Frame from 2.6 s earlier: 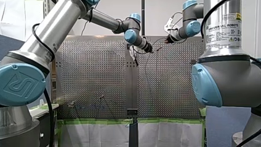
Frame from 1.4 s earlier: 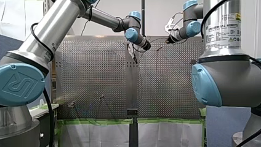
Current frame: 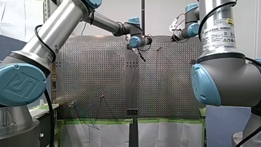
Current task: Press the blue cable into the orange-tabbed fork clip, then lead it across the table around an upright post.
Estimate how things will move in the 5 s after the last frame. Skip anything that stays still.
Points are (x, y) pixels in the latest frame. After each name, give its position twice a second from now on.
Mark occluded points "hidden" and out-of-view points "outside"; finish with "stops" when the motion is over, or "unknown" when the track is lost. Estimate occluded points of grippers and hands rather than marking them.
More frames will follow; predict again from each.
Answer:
blue cable: (128, 91) (128, 91) (128, 91) (128, 90) (128, 90) (129, 88) (130, 86) (132, 84) (133, 82) (134, 77) (135, 74)
robot's left gripper: (150, 40) (150, 42) (149, 47) (148, 55) (149, 59) stops
robot's right gripper: (174, 38) (175, 39) (176, 49) (176, 57) (177, 66) (179, 77) (182, 88) (183, 94) (184, 100) (186, 109) (191, 112)

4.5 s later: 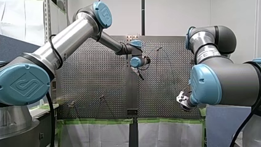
blue cable: (134, 77) (135, 74) (136, 72) (136, 71) stops
robot's left gripper: (148, 60) (148, 60) (148, 60) (148, 60) (150, 63) (148, 67) (146, 66) (149, 64) (153, 49) (159, 43) (158, 43)
robot's right gripper: (186, 109) (191, 112) (194, 111) (197, 116) stops

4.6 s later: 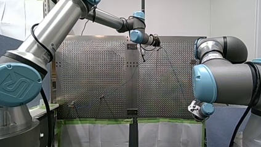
robot's left gripper: (159, 43) (158, 43) (153, 47) (149, 50) (149, 50) (149, 50) (146, 43) (144, 34) (139, 26) (137, 31) (136, 39)

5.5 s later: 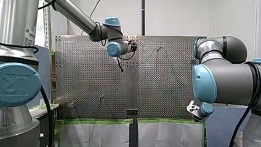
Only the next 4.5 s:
robot's left gripper: (134, 46) (132, 52) (128, 58) (121, 65) (114, 72) (107, 87) stops

